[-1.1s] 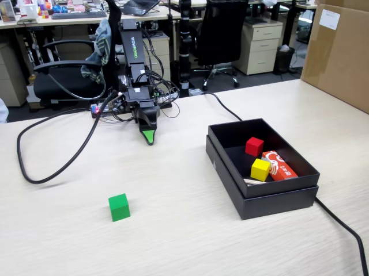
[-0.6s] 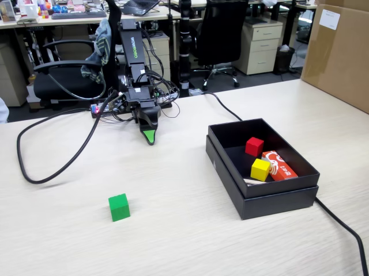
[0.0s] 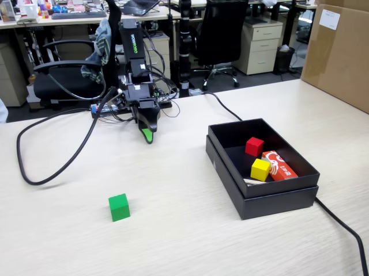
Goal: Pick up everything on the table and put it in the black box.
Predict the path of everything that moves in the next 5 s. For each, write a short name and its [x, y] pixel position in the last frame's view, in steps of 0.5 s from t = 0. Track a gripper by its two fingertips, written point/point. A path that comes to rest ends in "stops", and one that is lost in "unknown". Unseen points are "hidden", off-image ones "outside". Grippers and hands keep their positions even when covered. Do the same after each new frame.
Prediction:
green cube: [119, 208] [119, 208] [119, 208] [119, 208] [119, 199] [119, 184] [166, 167] [213, 149] [233, 147] [234, 155] [234, 155]
robot gripper: [150, 143]/[154, 131] [142, 125]/[145, 122] [127, 173]/[129, 179] [120, 198]/[122, 210] [119, 194]/[121, 208] [118, 182]/[121, 195] [164, 164]/[170, 175] [209, 146]/[220, 156] [228, 139]/[244, 146] [228, 140]/[253, 144] [174, 111]/[185, 104]

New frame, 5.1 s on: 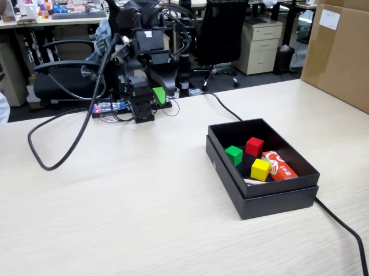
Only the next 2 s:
robot gripper: [163, 105]/[171, 96] [157, 126]/[162, 116] [156, 143]/[160, 129] stops

